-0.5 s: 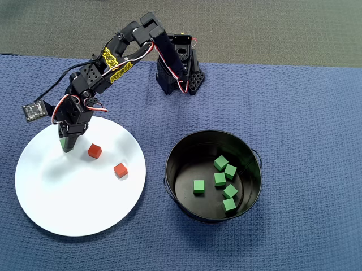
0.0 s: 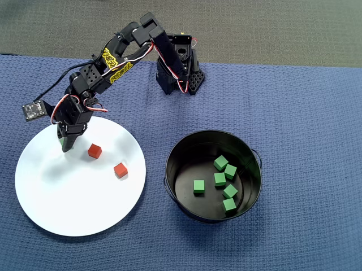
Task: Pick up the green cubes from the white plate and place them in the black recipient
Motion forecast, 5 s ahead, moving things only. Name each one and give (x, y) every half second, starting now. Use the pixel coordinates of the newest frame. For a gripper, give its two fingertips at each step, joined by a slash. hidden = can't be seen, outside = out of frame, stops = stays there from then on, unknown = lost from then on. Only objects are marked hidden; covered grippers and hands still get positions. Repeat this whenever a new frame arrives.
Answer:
green cube: (66, 143) (66, 143) (66, 143) (66, 143) (68, 139) (79, 128) (158, 140) (206, 166) (207, 194) stops
green cube: (199, 187) (199, 187) (199, 187) (199, 187) (199, 187) (199, 187) (199, 187) (194, 188) (186, 189) stops
gripper: (58, 141)/(60, 147) (58, 142)/(60, 147) (63, 144)/(66, 150) (68, 141)/(71, 147) (68, 141)/(69, 142) (80, 128)/(80, 130) (169, 148)/(170, 150) (208, 151)/(214, 160) (163, 134)/(163, 134) (167, 122)/(167, 122) (170, 122)/(170, 122)

